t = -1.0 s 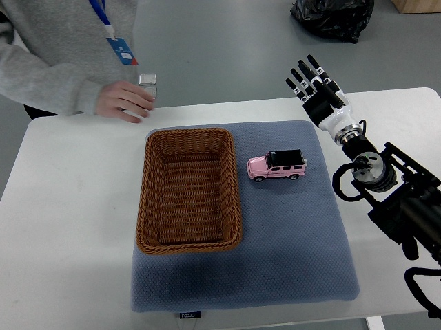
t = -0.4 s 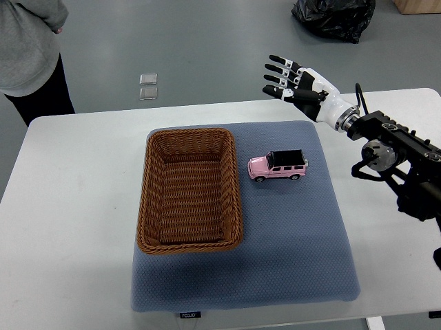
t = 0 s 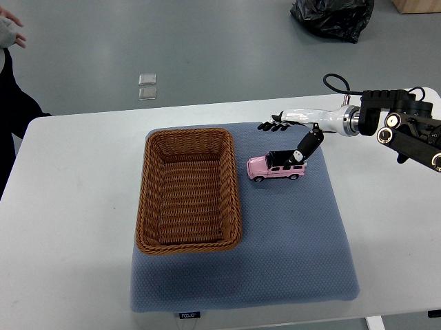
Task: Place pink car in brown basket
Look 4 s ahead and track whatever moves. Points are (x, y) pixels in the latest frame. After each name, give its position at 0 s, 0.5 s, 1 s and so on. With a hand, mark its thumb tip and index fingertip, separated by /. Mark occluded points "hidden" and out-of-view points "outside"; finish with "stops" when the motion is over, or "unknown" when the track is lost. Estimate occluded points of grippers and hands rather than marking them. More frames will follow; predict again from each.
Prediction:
pink toy car: (277, 166) (277, 166) (278, 168) (289, 148) (260, 126) (204, 148) (193, 167) (190, 174) (186, 180)
right robot hand: (287, 164)/(263, 129) (289, 177)/(267, 142) (286, 181)/(268, 155) (292, 159)/(278, 136) (269, 136)/(251, 110) (214, 156)/(195, 131) (200, 174)/(181, 149) (209, 143)/(197, 111) (230, 76)/(233, 32)

